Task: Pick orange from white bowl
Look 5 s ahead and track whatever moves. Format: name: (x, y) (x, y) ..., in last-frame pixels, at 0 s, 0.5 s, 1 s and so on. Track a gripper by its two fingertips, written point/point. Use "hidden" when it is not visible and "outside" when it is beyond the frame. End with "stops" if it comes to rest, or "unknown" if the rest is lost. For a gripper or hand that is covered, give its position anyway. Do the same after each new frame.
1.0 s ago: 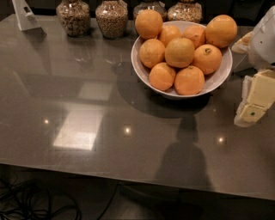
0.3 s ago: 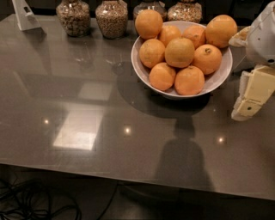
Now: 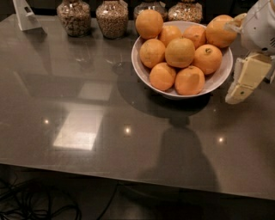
robot gripper: (225, 27)/(229, 101) (220, 16)/(225, 89) (228, 7)/(228, 80) (236, 1)/(231, 67) (236, 0)/(236, 54) (234, 0)/(240, 47) (226, 0)/(238, 46) (224, 2)/(244, 46) (221, 9)/(246, 50) (216, 11)/(243, 50) (211, 13)/(240, 50)

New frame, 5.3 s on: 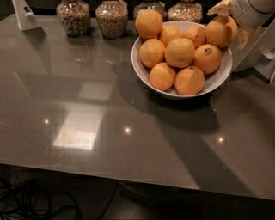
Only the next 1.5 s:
robot gripper: (208, 14)/(238, 50) (207, 19)/(232, 48) (208, 20)/(230, 48) (209, 20)/(231, 48)

